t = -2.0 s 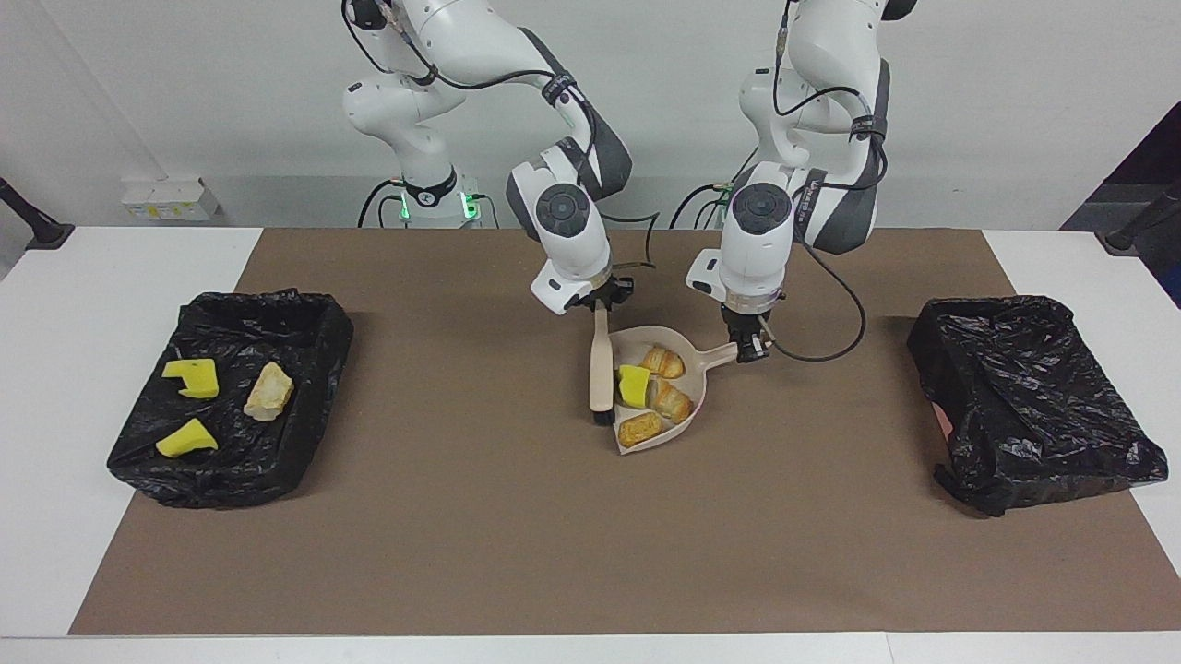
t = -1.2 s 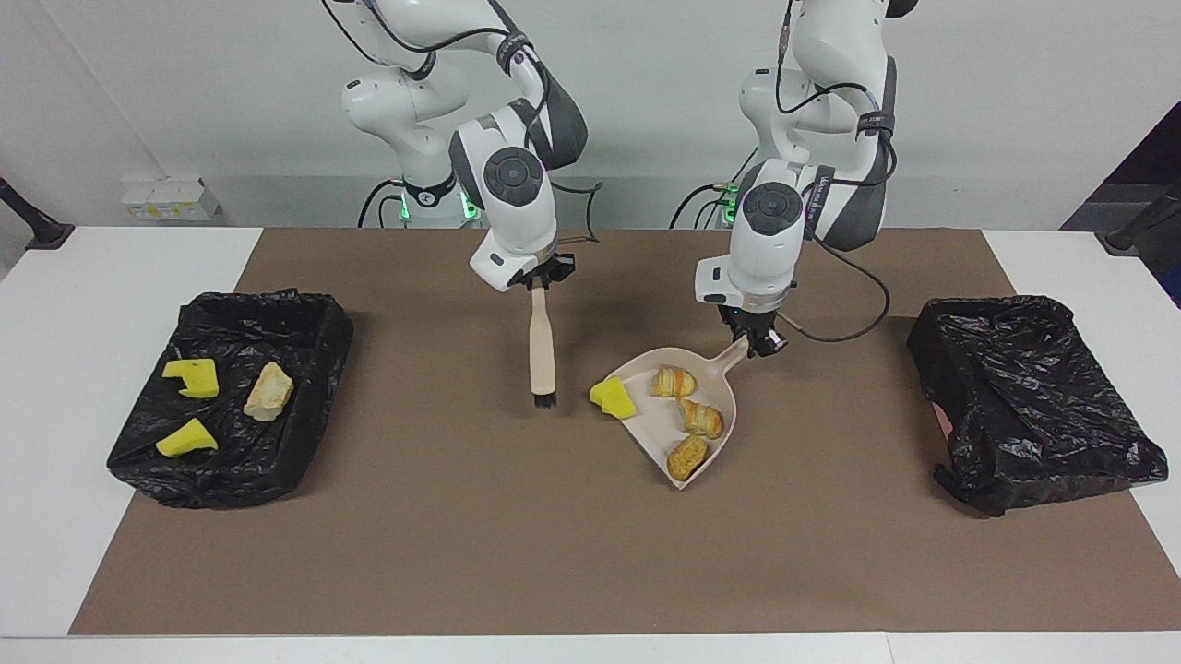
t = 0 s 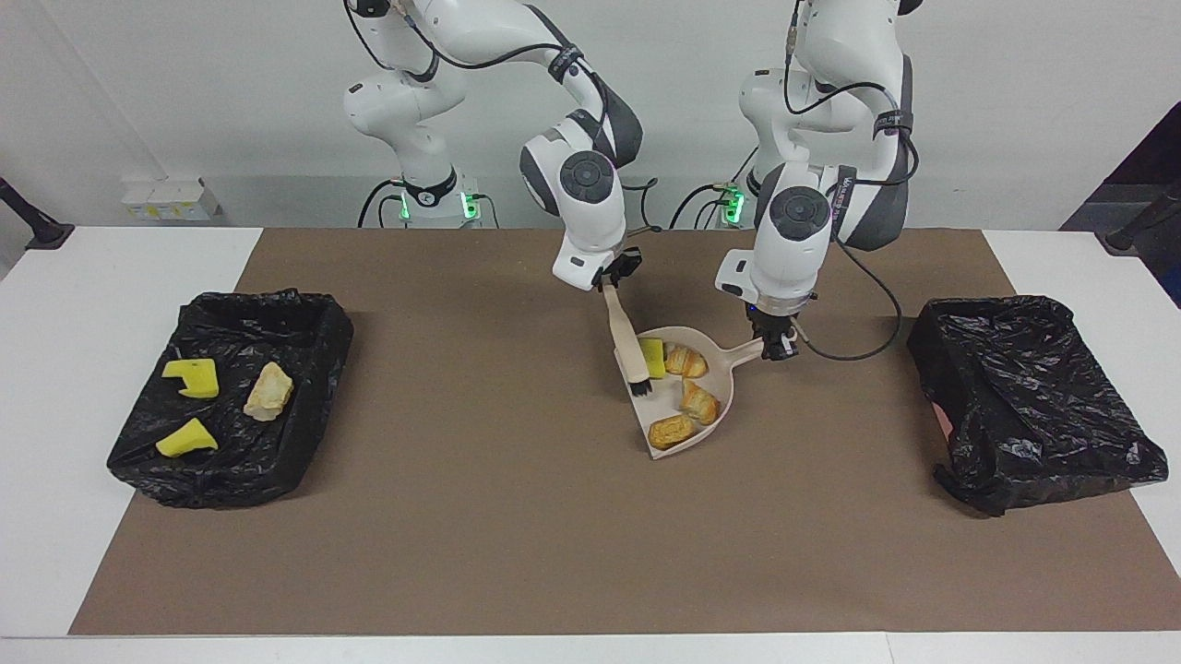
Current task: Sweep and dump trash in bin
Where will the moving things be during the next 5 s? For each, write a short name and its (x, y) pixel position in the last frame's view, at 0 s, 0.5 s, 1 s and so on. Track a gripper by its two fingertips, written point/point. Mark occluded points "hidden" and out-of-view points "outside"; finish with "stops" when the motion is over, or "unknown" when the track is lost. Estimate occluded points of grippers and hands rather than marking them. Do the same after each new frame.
beige hand brush: (624, 334) (595, 334) (593, 307) (612, 291) (626, 297) stops
beige dustpan: (681, 384) (692, 402) (716, 417) (752, 422) (801, 436) (890, 438) (1018, 417) (1090, 384) (1122, 371) (1144, 367) (1070, 397)
yellow sponge piece: (650, 358) (650, 379) (670, 402) (703, 414) (748, 432) (830, 433) (954, 417) (1032, 383) (1024, 379) (989, 385) hidden
striped croissant: (685, 360) (686, 376) (704, 388) (736, 393) (777, 410) (855, 409) (972, 392) (1061, 360) (1056, 363) (1046, 391) hidden
pale crusted bread piece: (699, 400) (712, 415) (740, 422) (776, 426) (825, 443) (910, 444) (1035, 423) (1125, 391) (1089, 396) (1026, 419) hidden
golden bread roll: (670, 430) (693, 449) (733, 467) (776, 475) (828, 494) (925, 497) (1064, 476) (1132, 437) (1071, 443) (1037, 450) hidden
robot's left gripper: (759, 342)/(767, 356) (757, 342)/(769, 355) (771, 337)/(788, 347) (796, 337)/(813, 345) (831, 349)/(850, 358) (912, 343)/(933, 353) (1034, 318)/(1056, 326) (1150, 280)/(1178, 288) outside outside (1136, 285)/(1166, 295)
robot's right gripper: (599, 290)/(611, 287) (574, 284)/(587, 280) (573, 254)/(586, 251) (598, 249)/(611, 248) (616, 264)/(627, 264) (611, 265)/(628, 265) (595, 258)/(641, 260) (527, 256)/(580, 253) (415, 277)/(473, 264) (309, 282)/(373, 268) (239, 276)/(306, 264)

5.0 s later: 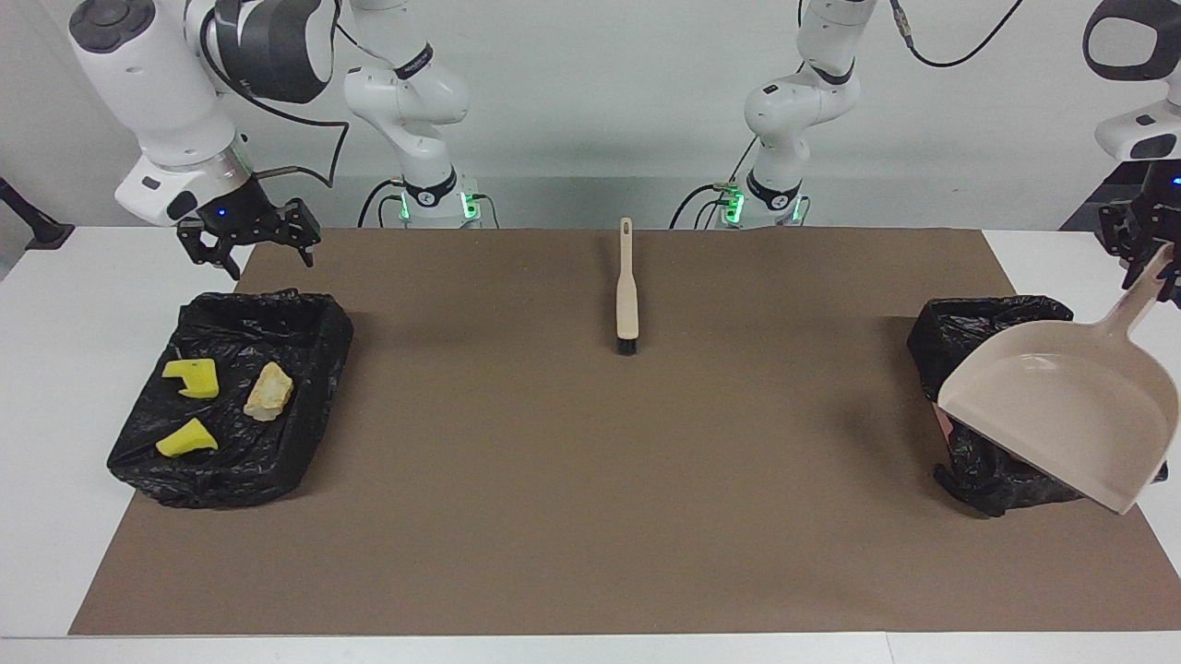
beige dustpan: (1067, 398) (822, 423) (655, 436) (609, 445) stops
robot's left gripper: (1130, 285)/(1161, 294) (857, 318)/(881, 326) (666, 340)/(685, 346) (622, 359)/(640, 363) (611, 352)/(636, 354) (648, 356)/(699, 354) (769, 324)/(826, 324) (850, 292)/(912, 294) (881, 249)/(948, 249) (895, 246)/(961, 245) (903, 232)/(970, 233)
robot's right gripper: (240, 275)/(307, 264) (267, 254)/(335, 250) stops

